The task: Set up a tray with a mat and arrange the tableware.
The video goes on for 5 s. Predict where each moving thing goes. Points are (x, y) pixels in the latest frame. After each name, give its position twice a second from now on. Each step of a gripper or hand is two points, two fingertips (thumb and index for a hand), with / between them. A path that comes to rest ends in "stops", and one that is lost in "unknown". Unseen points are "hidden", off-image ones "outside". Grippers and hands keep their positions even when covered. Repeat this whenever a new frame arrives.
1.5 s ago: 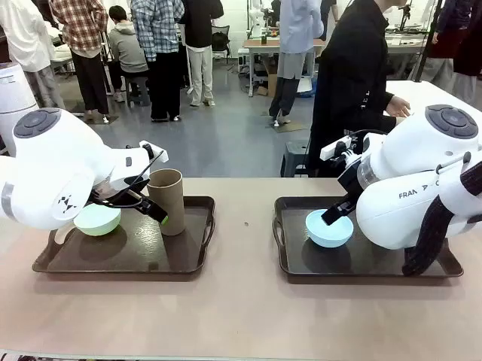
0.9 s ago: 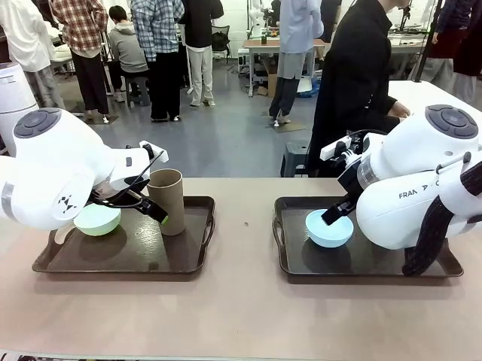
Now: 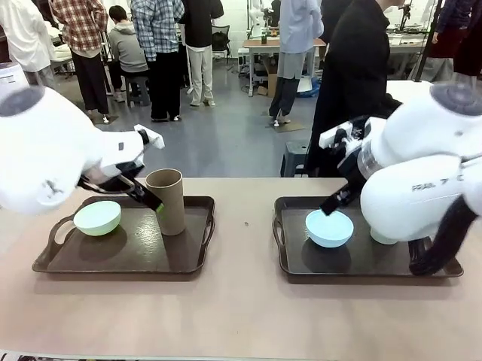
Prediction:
beige cloth mat: hidden hidden hidden (399, 118) (389, 119) (349, 119) (284, 121) (226, 124) (194, 132) (167, 140) (153, 148)
hand on the left: outside outside outside (403, 114)/(404, 124) (381, 114)/(377, 123) (340, 112)/(333, 117) (275, 111)/(270, 114) (216, 111)/(212, 113) (183, 117)/(178, 119) (154, 125)/(147, 127) (135, 134)/(126, 136)
hand on the right: outside outside outside (393, 100)/(402, 103) (388, 102)/(396, 107) (356, 105)/(362, 111) (296, 111)/(300, 118) (241, 118)/(244, 126) (209, 127)/(212, 136) (184, 135)/(189, 144) (174, 140)/(181, 148)
robot's left gripper: (159, 209)/(135, 193) (105, 220)/(79, 205) (114, 209)/(89, 197) (86, 200)/(80, 205) (65, 149)/(78, 173) (63, 130)/(86, 165) (53, 125)/(78, 160) stops
robot's right gripper: (353, 195)/(325, 212) (394, 199)/(355, 214) (385, 190)/(347, 201) (452, 199)/(427, 179) (434, 176)/(437, 137) (449, 158)/(480, 107) (444, 161)/(468, 112) stops

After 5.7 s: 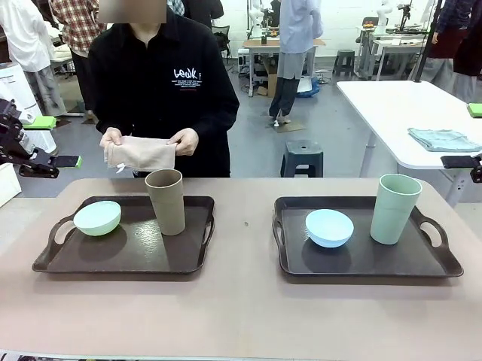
beige cloth mat: (141, 153) (137, 154) (143, 151) (152, 143) (153, 131) (157, 125) (161, 122) (163, 120) (160, 122) (167, 128) (173, 132)
hand on the left: (118, 143)/(108, 148) (116, 142)/(105, 147) (122, 139)/(112, 144) (132, 128)/(124, 133) (140, 105)/(139, 112) (144, 97)/(145, 105) (144, 100)/(146, 106) (141, 99)/(143, 106) (141, 90)/(143, 97) (149, 88)/(151, 95) (157, 93)/(159, 101)
hand on the right: (169, 142)/(175, 149) (166, 144)/(172, 150) (172, 137)/(178, 144) (180, 131)/(185, 139) (172, 117)/(174, 129) (167, 106)/(166, 117) (162, 97)/(160, 104) (167, 95)/(163, 100) (168, 98)/(170, 105) (163, 96)/(168, 103) (163, 95)/(163, 99)
robot's left gripper: (55, 126)/(79, 161) (55, 126)/(79, 161) (55, 127)/(79, 162) (55, 136)/(57, 148) (62, 143)/(66, 159) (100, 135)/(72, 138) (98, 142)/(66, 142) (100, 163)/(69, 164) (88, 169)/(57, 170) (90, 183)/(60, 183) (94, 194)/(64, 194)
robot's right gripper: (445, 161)/(469, 112) (445, 161)/(469, 112) (438, 158)/(459, 112) (349, 100)/(335, 85) (373, 108)/(366, 86) (290, 139)/(275, 156) (272, 150)/(259, 169) (229, 151)/(226, 174) (215, 159)/(216, 182) (213, 169)/(212, 188) (195, 179)/(194, 194)

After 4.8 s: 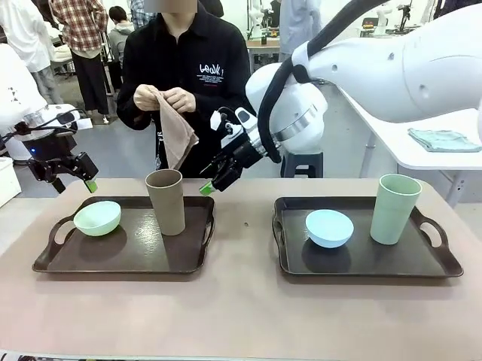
light green bowl: (97, 218) (97, 218) (97, 218) (97, 218) (97, 218) (97, 218) (99, 218) (100, 218) (101, 218) (94, 199) (79, 155)
tall brown cup: (167, 202) (167, 202) (167, 202) (167, 201) (163, 201) (161, 199) (158, 200) (155, 201) (158, 194) (162, 174) (159, 148)
beige cloth mat: (175, 132) (170, 132) (163, 133) (152, 121) (139, 113) (147, 124) (154, 123) (161, 122) (168, 123) (176, 131) (178, 143)
hand on the left: (156, 91)/(158, 99) (152, 95)/(151, 102) (120, 94)/(114, 97) (102, 82)/(96, 86) (116, 49)/(111, 53) (142, 55)/(142, 62) (135, 69)/(138, 77) (127, 83)/(133, 93) (144, 91)/(148, 100) (167, 87)/(169, 95) (170, 92)/(172, 102)
hand on the right: (161, 92)/(163, 97) (172, 97)/(171, 102) (208, 98)/(211, 103) outside outside (159, 75)/(158, 83) (165, 76)/(164, 83) (171, 77)/(170, 83) (169, 80)/(169, 85) (171, 89)/(168, 93) (175, 93)/(168, 96)
robot's left gripper: (93, 191)/(63, 192) (95, 198)/(66, 199) (97, 206)/(69, 206) (98, 216)/(71, 216) (95, 221)/(68, 220) (98, 220)/(70, 220) (93, 223)/(79, 223) (92, 224)/(81, 224) (86, 222)/(84, 222) (84, 209)/(83, 209) (64, 159)/(62, 158)
robot's right gripper: (202, 177)/(201, 193) (186, 187)/(186, 202) (183, 189)/(183, 205) (177, 190)/(177, 206) (170, 192)/(170, 207) (164, 196)/(163, 211) (151, 203)/(151, 208) (152, 200)/(154, 211) (154, 198)/(156, 210) (163, 165)/(164, 179) (157, 145)/(158, 162)

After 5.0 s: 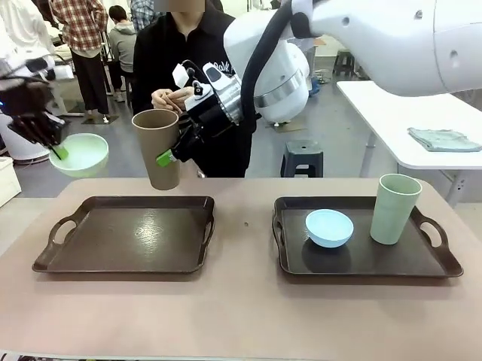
light green bowl: (79, 155) (72, 147) (74, 147) (74, 147) (74, 147) (74, 147) (74, 147) (74, 147) (74, 147) (76, 159) (81, 174)
tall brown cup: (159, 148) (162, 150) (160, 149) (160, 150) (160, 150) (160, 150) (160, 150) (160, 150) (160, 150) (164, 158) (168, 169)
beige cloth mat: (178, 143) (167, 147) (160, 128) (146, 159) (131, 203) (122, 239) (123, 247) stops
hand on the left: (170, 92)/(172, 102) (148, 93)/(154, 103) (81, 73)/(96, 91) (59, 134)/(70, 144) (37, 200)/(47, 209) (15, 222)/(11, 236) (77, 196)/(69, 200) (98, 193)/(87, 193) (112, 173)/(105, 174) (160, 163)/(161, 169) (183, 159)/(187, 167)
hand on the right: (175, 93)/(168, 96) (178, 100)/(170, 109) (230, 74)/(230, 83) outside (201, 199)/(197, 208) (195, 219)/(198, 233) (221, 198)/(224, 209) (217, 193)/(221, 197) (224, 180)/(228, 185) (209, 170)/(207, 176) outside
robot's left gripper: (64, 159)/(62, 158) (55, 148)/(53, 148) (56, 150)/(55, 150) (56, 150)/(55, 150) (56, 150)/(55, 149) (56, 150)/(55, 149) (56, 150)/(55, 149) (56, 150)/(55, 149) (56, 150)/(55, 149) (57, 153)/(56, 153) (65, 191)/(64, 191)
robot's right gripper: (157, 145)/(158, 162) (161, 146)/(162, 165) (159, 146)/(160, 164) (159, 146)/(160, 164) (159, 146)/(160, 164) (159, 146)/(160, 164) (159, 146)/(160, 164) (159, 146)/(160, 164) (159, 146)/(160, 164) (161, 151)/(163, 169) (172, 176)/(177, 192)

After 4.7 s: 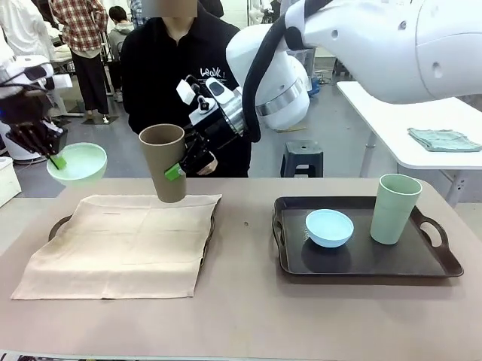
light green bowl: (77, 164) (84, 181) (92, 197) (99, 214) (105, 219) (111, 223) stops
tall brown cup: (165, 162) (170, 174) (176, 186) (182, 199) stops
hand on the left: (179, 159)/(184, 166) (186, 159)/(189, 167) (192, 159)/(194, 167) (198, 159)/(199, 168) outside outside (333, 145)/(336, 152) outside (447, 135)/(451, 145) (454, 138)/(458, 147) (460, 138)/(463, 148)
hand on the right: (203, 165)/(199, 173) outside outside outside outside outside (312, 134)/(319, 139) outside outside (418, 122)/(426, 123) (424, 123)/(431, 123)
robot's left gripper: (61, 167)/(59, 167) (66, 194)/(65, 194) (69, 197)/(67, 197) (83, 215)/(82, 215) (87, 223)/(86, 223) (107, 221)/(87, 220) (105, 226)/(89, 225) (103, 222)/(87, 221) (97, 214)/(81, 213) (92, 200)/(77, 200) (73, 162)/(55, 158)
robot's right gripper: (163, 159)/(167, 177) (175, 179)/(179, 195) (174, 184)/(179, 200) (177, 195)/(184, 212) (175, 200)/(186, 217) (175, 199)/(186, 216) (175, 194)/(184, 211) (181, 192)/(186, 207) (193, 185)/(198, 199) (215, 173)/(217, 187) (242, 152)/(225, 153)

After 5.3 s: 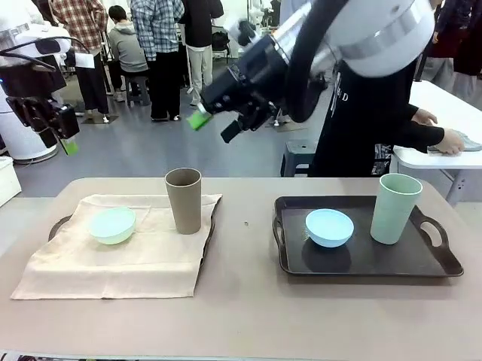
light blue cloth mat: (451, 141) (454, 138) (441, 135) (429, 118) (421, 120) (401, 124) (378, 127) (359, 131) (343, 137) (338, 143) (346, 148)
hand on the left: (460, 138)/(463, 148) (463, 136)/(465, 145) (453, 135)/(453, 144) (438, 114)/(440, 123) (426, 115)/(423, 123) (401, 119)/(396, 126) (372, 122)/(366, 128) (348, 126)/(341, 132) (326, 130)/(321, 136) (316, 136)/(310, 142) (320, 139)/(313, 145)
hand on the right: (429, 124)/(437, 123) (439, 126)/(450, 126) (424, 121)/(435, 122) (415, 106)/(428, 104) (419, 107)/(429, 107) (401, 110)/(409, 112) (376, 112)/(384, 116) (361, 119)/(368, 123) (350, 128)/(358, 131) (351, 136)/(360, 139) (362, 140)/(372, 144)
robot's left gripper: (72, 153)/(53, 147) (71, 154)/(52, 148) (71, 154)/(53, 148) (71, 154)/(53, 148) (70, 152)/(51, 147) (89, 147)/(73, 147) (57, 109)/(47, 130) (70, 98)/(67, 141) (91, 107)/(92, 148) (80, 95)/(86, 137) (83, 96)/(89, 138)
robot's right gripper: (223, 140)/(191, 126) (235, 147)/(194, 134) (226, 140)/(185, 126) (228, 141)/(188, 127) (357, 141)/(309, 146) (367, 139)/(319, 138) (424, 122)/(409, 81) (427, 120)/(451, 60) (435, 116)/(459, 55) (444, 128)/(465, 70) (442, 127)/(464, 68)

